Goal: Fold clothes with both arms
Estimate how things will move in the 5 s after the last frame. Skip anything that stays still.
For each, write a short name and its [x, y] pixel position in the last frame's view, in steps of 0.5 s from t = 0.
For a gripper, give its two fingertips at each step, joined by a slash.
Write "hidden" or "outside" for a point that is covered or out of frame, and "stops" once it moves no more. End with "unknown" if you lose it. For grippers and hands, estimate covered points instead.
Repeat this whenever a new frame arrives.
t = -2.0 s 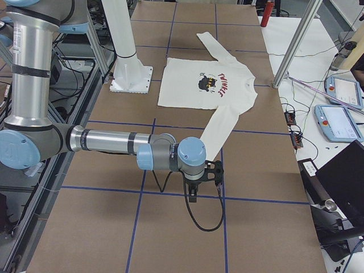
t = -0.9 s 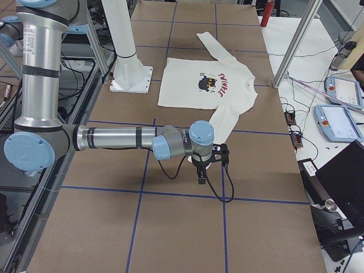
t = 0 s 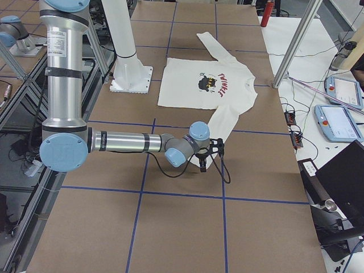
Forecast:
white long-sleeved printed shirt: [210, 93] [210, 93] [210, 93] [210, 93] [210, 93] [210, 92] [210, 90] [209, 87] [209, 85] [208, 84] [207, 82]
robot's right gripper: [202, 154]/[204, 170] [200, 153]/[201, 168] [199, 155]/[199, 170] [198, 157]/[199, 171] [198, 161]/[199, 168] [200, 160]/[200, 160] [208, 136]/[208, 137] [226, 98]/[226, 99] [238, 64]/[238, 65] [229, 62]/[229, 62] [226, 56]/[226, 56]

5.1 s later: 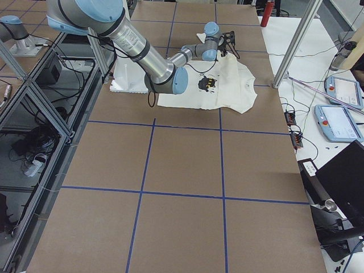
robot's left gripper: outside/[216, 3] outside/[216, 3] [219, 3]/[216, 7] [213, 16]/[213, 21] [208, 23]/[210, 29] [204, 28]/[206, 33] [203, 30]/[205, 35] [203, 31]/[205, 36] stops
robot's right gripper: [226, 53]/[226, 54] [223, 47]/[223, 56] [226, 54]/[225, 65] [226, 73]/[226, 84] [222, 95]/[224, 107] [219, 107]/[222, 120] stops

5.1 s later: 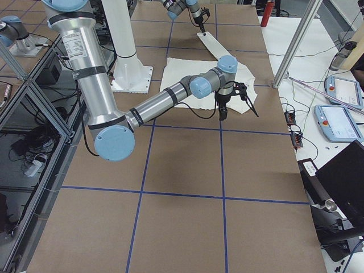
robot's left gripper: [204, 34]/[205, 36] [204, 35]/[205, 36] [206, 35]/[206, 35] [212, 39]/[212, 40] [223, 44]/[223, 44] [232, 42]/[232, 43] [238, 58]/[238, 58] [234, 74]/[234, 74] [228, 90]/[228, 91] [227, 86]/[229, 91] [222, 77]/[222, 82]
robot's right gripper: [219, 106]/[221, 120] [219, 106]/[221, 120] [219, 106]/[222, 120] [218, 113]/[220, 127] [212, 126]/[213, 141] [209, 132]/[209, 147] [210, 131]/[210, 147] [210, 131]/[210, 147] [211, 130]/[211, 145] [212, 127]/[212, 142] [210, 116]/[208, 131]

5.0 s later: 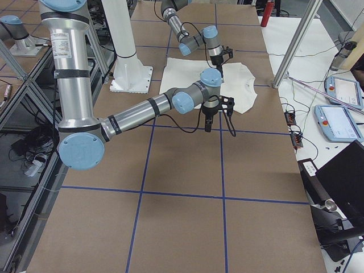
robot's left gripper: [222, 78]/[222, 83] [213, 55]/[210, 60] [206, 42]/[202, 47] [205, 40]/[200, 44] [204, 39]/[200, 44] [204, 39]/[200, 43] [204, 39]/[200, 43] [204, 38]/[200, 43] [204, 38]/[200, 43] [204, 38]/[200, 43] [197, 42]/[196, 47]
robot's right gripper: [210, 116]/[208, 131] [193, 102]/[189, 115] [173, 98]/[168, 108] [161, 98]/[156, 108] [158, 99]/[154, 109] [162, 99]/[158, 109] [163, 100]/[160, 109] [162, 102]/[160, 107] [162, 102]/[160, 106] [162, 103]/[161, 104] [163, 97]/[162, 98]

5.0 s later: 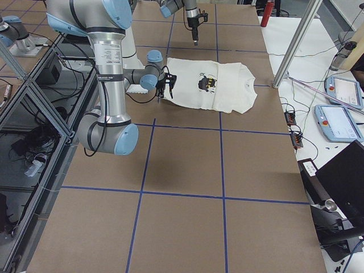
white long-sleeved printed shirt: [208, 85] [209, 85] [209, 85] [209, 85] [209, 85] [209, 85] [209, 85] [209, 85] [208, 84] [203, 82] [197, 80]
robot's left gripper: [198, 42]/[196, 46] [180, 54]/[182, 59] [175, 55]/[176, 61] [172, 56]/[173, 61] [171, 57]/[172, 62] [171, 58]/[171, 62] [170, 59]/[171, 62] [169, 60]/[170, 61] [168, 59]/[168, 60] [164, 51]/[164, 52] [153, 46]/[153, 46]
robot's right gripper: [162, 98]/[162, 98] [164, 95]/[164, 95] [165, 94]/[165, 95] [165, 94]/[165, 94] [166, 94]/[166, 94] [167, 94]/[166, 94] [167, 94]/[167, 94] [167, 94]/[167, 94] [167, 94]/[167, 94] [163, 90]/[163, 90] [148, 84]/[148, 84]

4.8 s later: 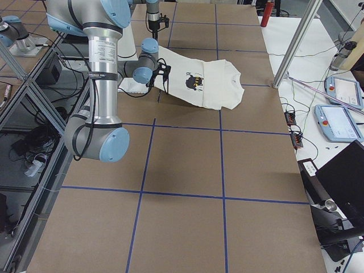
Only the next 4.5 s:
white long-sleeved printed shirt: [198, 80] [193, 80] [197, 81] [202, 82] [205, 83] [207, 83] [209, 84] stops
robot's left gripper: [157, 48]/[157, 48] [150, 45]/[150, 45] [162, 43]/[162, 43] [186, 44]/[186, 44] [199, 45]/[199, 45] [210, 52]/[210, 52] [222, 55]/[222, 55] stops
robot's right gripper: [153, 86]/[153, 86] [146, 83]/[146, 83] [167, 85]/[167, 85] [192, 87]/[192, 87] [210, 90]/[210, 90] [220, 94]/[220, 95] [223, 99]/[223, 99] [226, 99]/[226, 99] [227, 97]/[227, 98] [228, 93]/[226, 101]

